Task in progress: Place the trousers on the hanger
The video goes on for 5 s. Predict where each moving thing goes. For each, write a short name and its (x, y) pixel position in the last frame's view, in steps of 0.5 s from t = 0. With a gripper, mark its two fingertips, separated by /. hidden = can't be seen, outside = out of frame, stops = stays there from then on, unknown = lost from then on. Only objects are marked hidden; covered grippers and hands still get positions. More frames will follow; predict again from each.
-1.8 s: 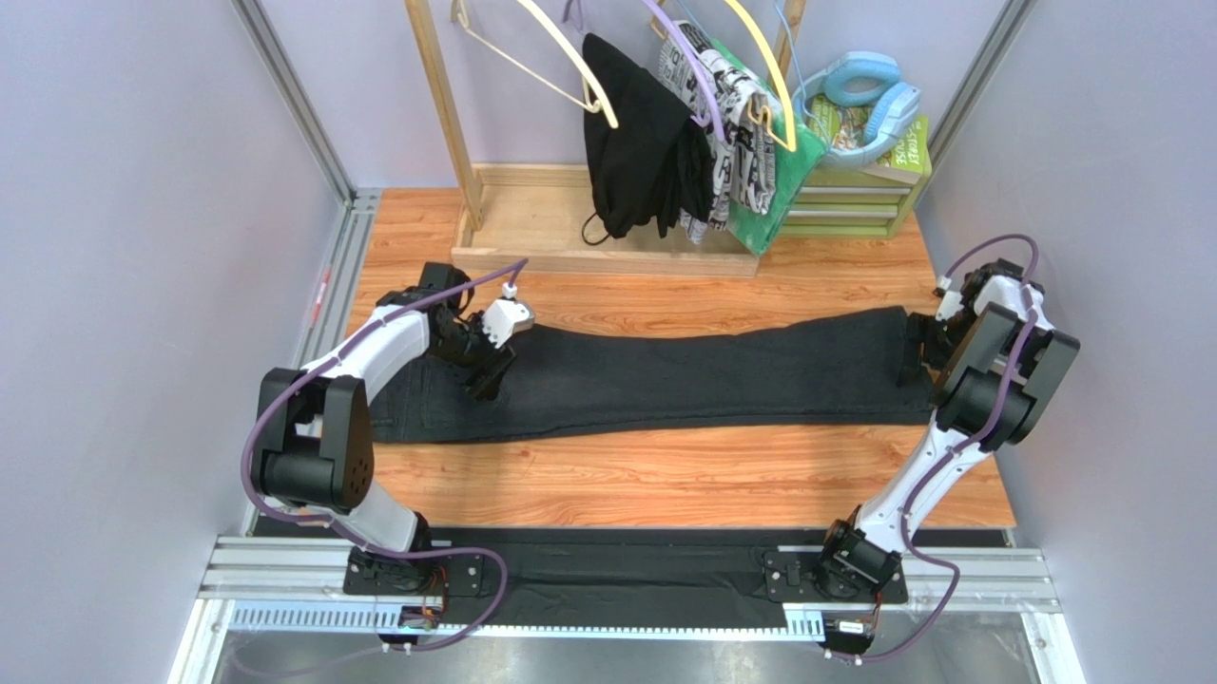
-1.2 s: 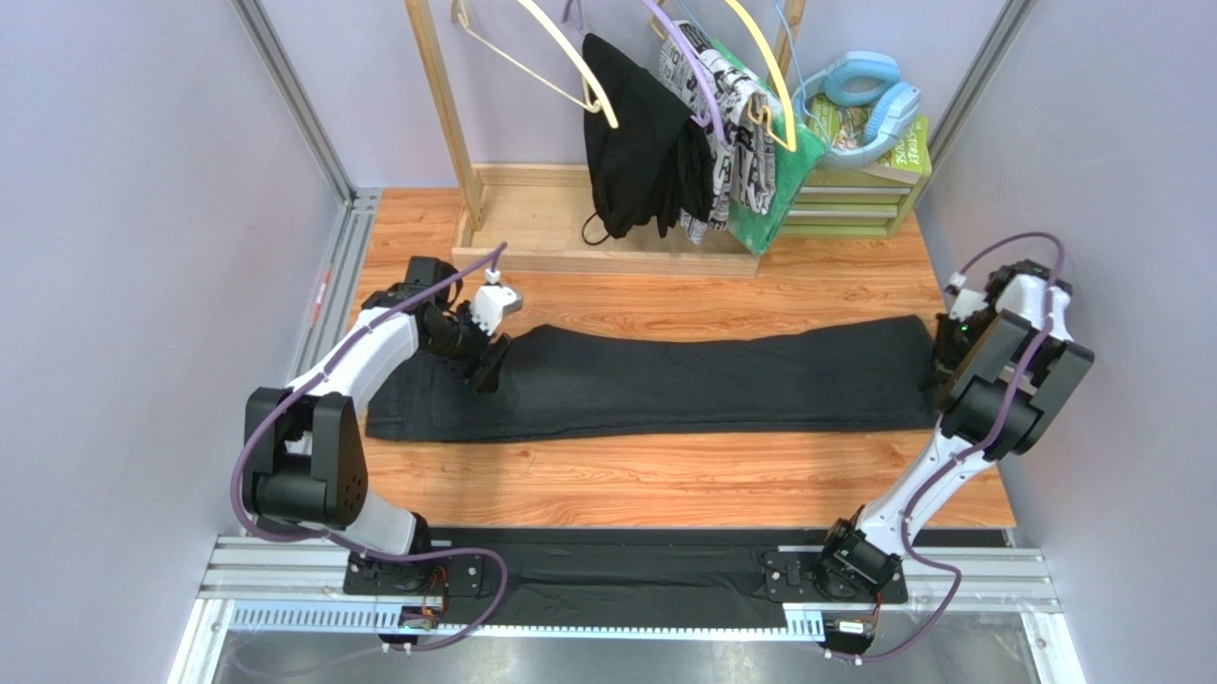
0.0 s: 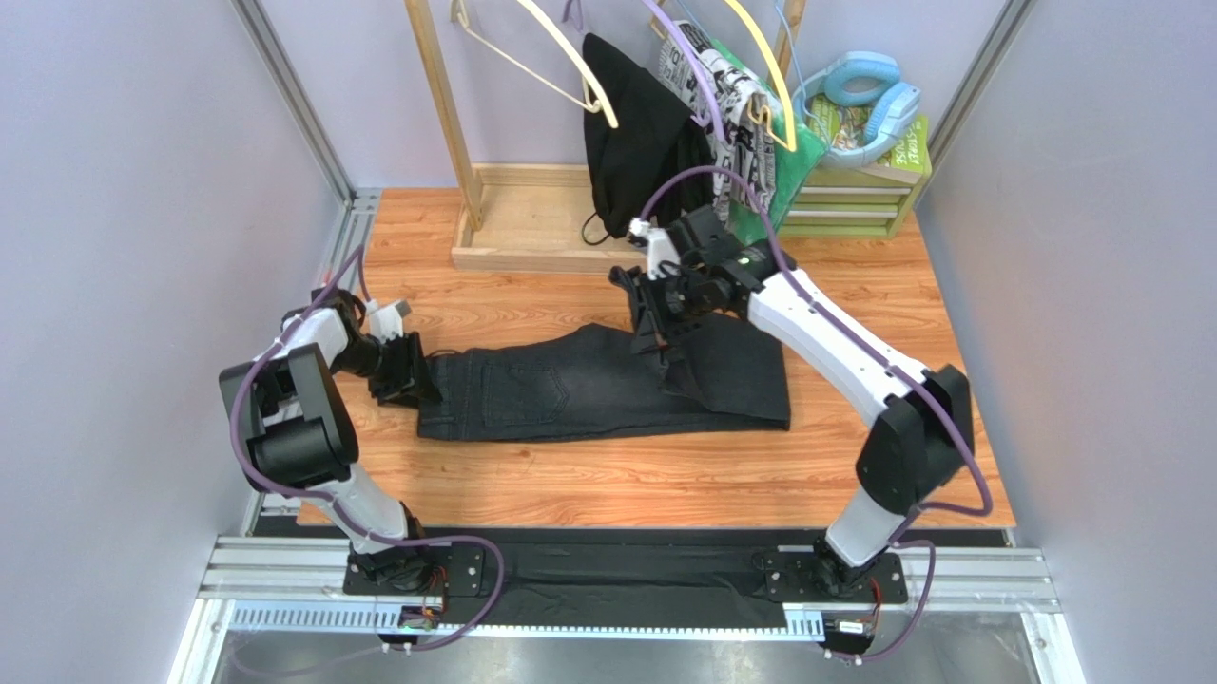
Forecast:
dark grey trousers: (612, 382) (592, 384) (579, 386) (571, 388) (568, 394) (573, 391) (580, 389) (590, 388) stops
robot's left gripper: (425, 405)/(441, 399) (444, 408)/(444, 408) (444, 408)/(444, 408) (444, 408)/(444, 408) (353, 350)/(364, 344) (440, 381)/(454, 383) (443, 397)/(454, 398) (472, 357)/(484, 366) (480, 376)/(494, 383) (458, 261)/(500, 288) (468, 249)/(511, 262)
robot's right gripper: (636, 351)/(637, 351) (536, 344)/(538, 344) (490, 360)/(491, 360) (468, 371)/(469, 371) (457, 348)/(489, 337) (630, 379)/(652, 371) (668, 393)/(696, 383) (709, 389)/(721, 370) (731, 436)/(743, 397) (708, 340)/(738, 285) (618, 130)/(664, 96)

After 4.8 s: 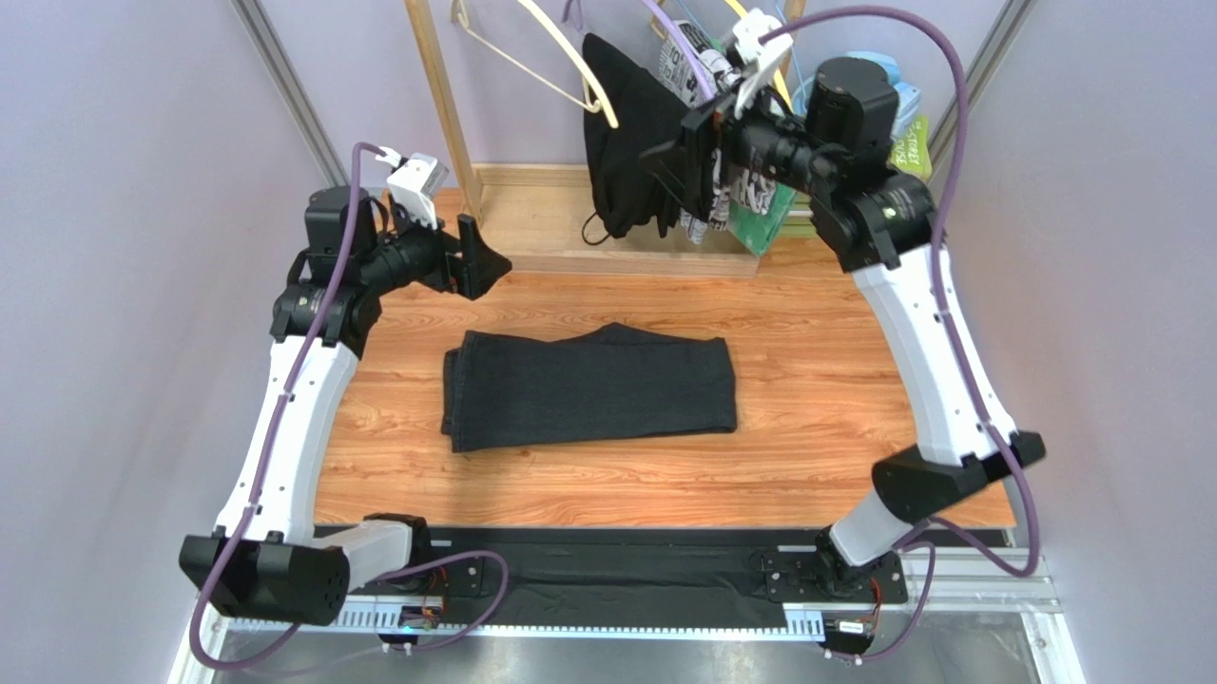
cream plastic hanger: (538, 46) (538, 46) (533, 42) (529, 30) (557, 31) (584, 147) (573, 297) (560, 294) (557, 284) (554, 287) (545, 316)
robot's left gripper: (467, 245)/(510, 262) (462, 259)/(506, 272) (454, 259)/(501, 272) (458, 264)/(503, 278) (460, 271)/(505, 283) (464, 266)/(505, 273) (471, 306)/(498, 290) (475, 307)/(495, 286) (481, 280)/(486, 274) (487, 278)/(487, 278) (487, 299)/(487, 299)
robot's right gripper: (642, 159)/(689, 116) (583, 119)/(625, 98) (573, 84)/(575, 83) (572, 69)/(575, 67) (597, 79)/(600, 76) (633, 191)/(636, 187) (618, 356)/(618, 353) (601, 354)/(602, 351) (596, 356)/(597, 353) (593, 364)/(594, 361) (688, 386)/(706, 333)

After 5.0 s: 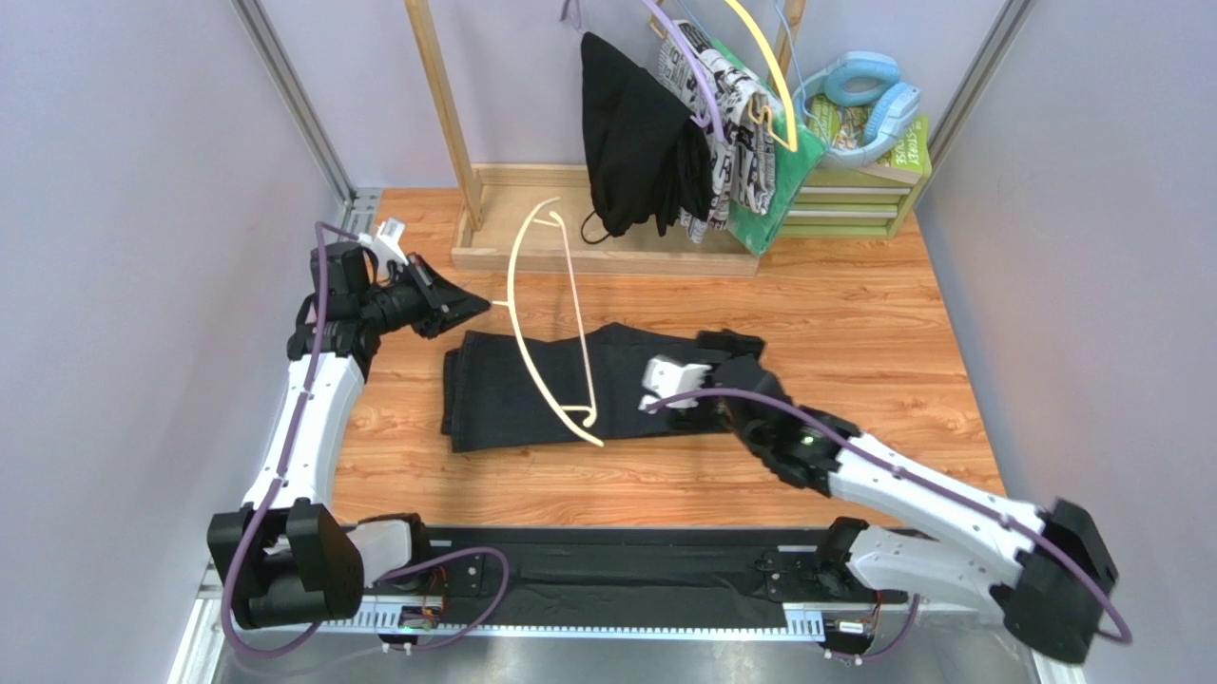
dark grey trousers: (590, 388) (590, 388) (590, 388) (599, 389) (603, 389) (566, 395) (550, 399) stops
cream plastic hanger: (544, 319) (566, 383) (565, 397) (567, 401) (566, 403) (565, 405) stops
robot's left gripper: (488, 303)/(488, 303) (518, 344)/(518, 344) (520, 359)/(520, 359) (518, 364)/(518, 364) (518, 370)/(518, 370) stops
robot's right gripper: (701, 388)/(720, 335) (743, 385)/(779, 357) (718, 397)/(746, 401) (733, 394)/(733, 394) (734, 377)/(734, 377) (620, 361)/(620, 361) (553, 403)/(554, 403) (540, 399)/(557, 397) (562, 370)/(563, 370) (540, 380)/(552, 376) (548, 425)/(549, 424)

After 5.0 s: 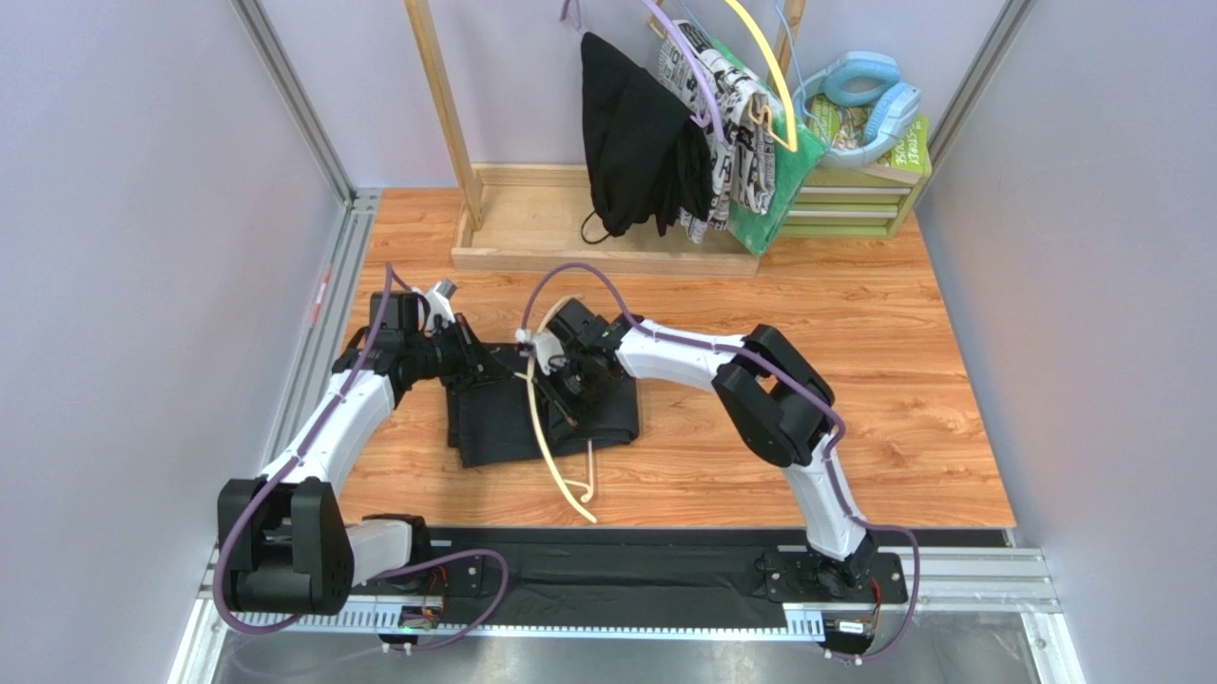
dark grey trousers: (546, 399) (546, 399) (544, 399) (544, 399) (544, 399) (544, 399) (542, 396) (516, 380) (509, 384) (506, 395) (506, 395)
cream plastic hanger: (557, 408) (555, 410) (553, 403) (554, 393) (569, 392) (578, 391) (586, 387) (586, 364) (577, 373) (582, 373) (591, 369)
robot's left gripper: (511, 373)/(511, 373) (510, 373)/(510, 373) (507, 365)/(507, 365) (497, 355)/(509, 345) (496, 378)/(508, 365) (532, 379)/(546, 368) (555, 372)/(555, 372) (516, 325)/(516, 325) (484, 334)/(484, 334) (439, 398)/(439, 398) (442, 403)/(442, 403)
robot's right gripper: (552, 440)/(553, 439) (563, 405)/(579, 395) (516, 396)/(540, 392) (520, 392)/(521, 392) (540, 373)/(540, 373) (551, 367)/(551, 368) (561, 360)/(562, 361) (568, 331)/(568, 332) (561, 350)/(562, 351) (575, 353)/(576, 354) (589, 345)/(589, 346)

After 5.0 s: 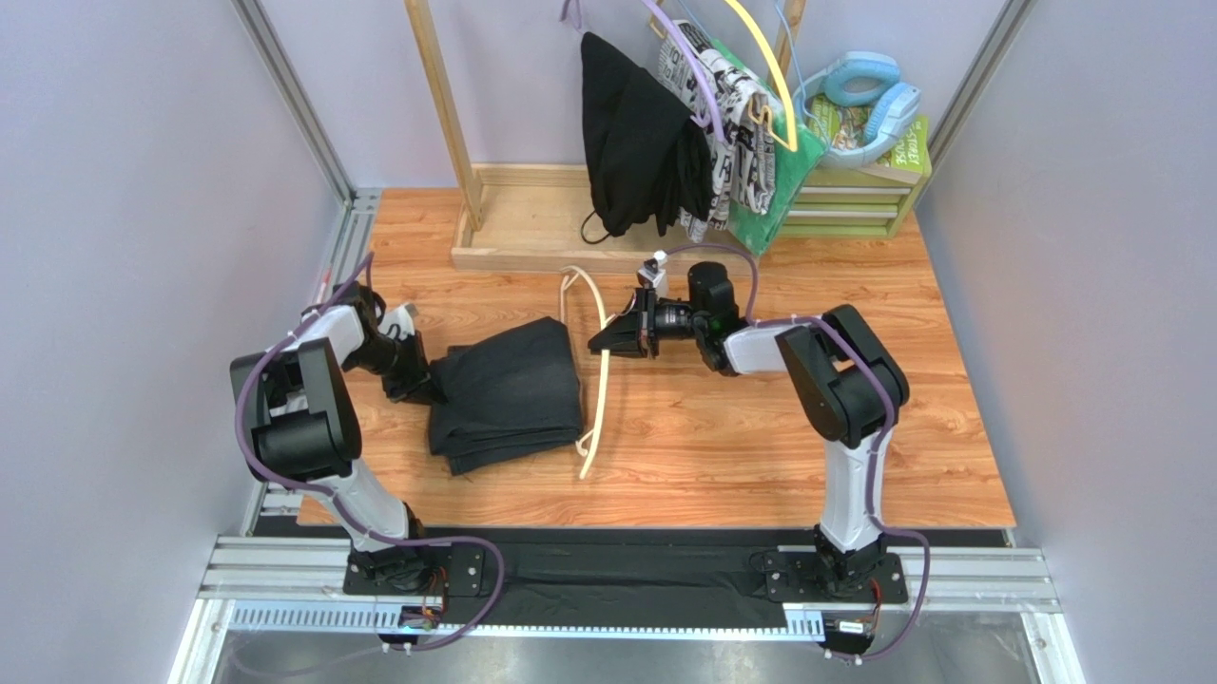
dark grey trousers: (506, 395) (559, 378) (563, 357) (539, 347) (541, 359) (536, 354) (545, 351) (525, 336) (538, 280) (510, 177) (495, 131)
cream plastic hanger: (591, 369) (618, 348) (591, 317) (554, 302) (525, 304) (521, 296) (518, 289) (516, 274) (517, 211) (497, 98) (493, 46)
robot's left gripper: (443, 402)/(443, 402) (460, 399)/(466, 394) (451, 326)/(466, 314) (497, 340)/(506, 354) (535, 352)/(543, 365) (498, 318)/(506, 323) (531, 345)/(536, 351) (536, 333)/(538, 335) (540, 265)/(540, 265) (526, 111)/(526, 111) (519, 52)/(519, 52)
robot's right gripper: (591, 344)/(591, 345) (598, 320)/(598, 320) (581, 311)/(581, 311) (532, 272)/(533, 273) (505, 269)/(506, 270) (501, 257)/(502, 258) (498, 251)/(499, 252) (486, 224)/(501, 244) (541, 212)/(562, 237) (587, 201)/(605, 219) (594, 212)/(613, 232)

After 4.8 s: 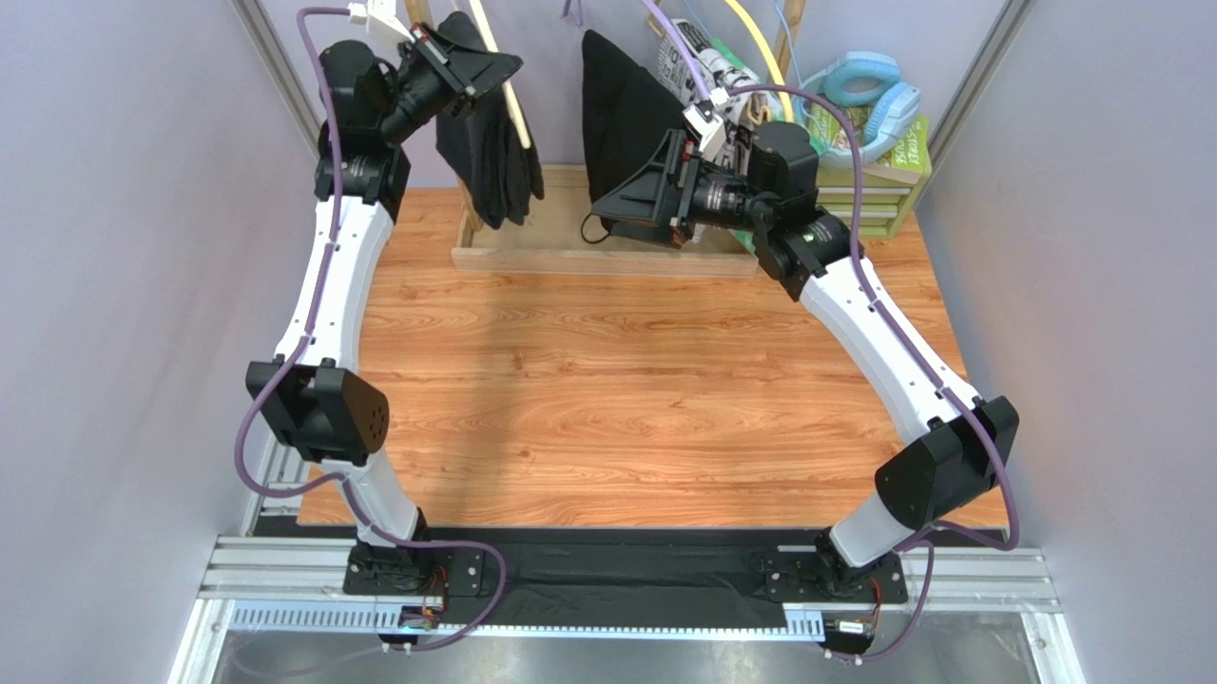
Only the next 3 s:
robot's left gripper: (515, 56)/(515, 56) (518, 49)/(518, 49) (498, 36)/(498, 36) (497, 23)/(497, 23) (483, 42)/outside (438, 120)/(450, 73) (422, 233)/(465, 221)
robot's right gripper: (593, 208)/(612, 227) (595, 214)/(615, 233) (595, 217)/(614, 238) (595, 218)/(613, 240) (594, 218)/(613, 239) (610, 232)/(634, 242) (692, 271)/(730, 261)

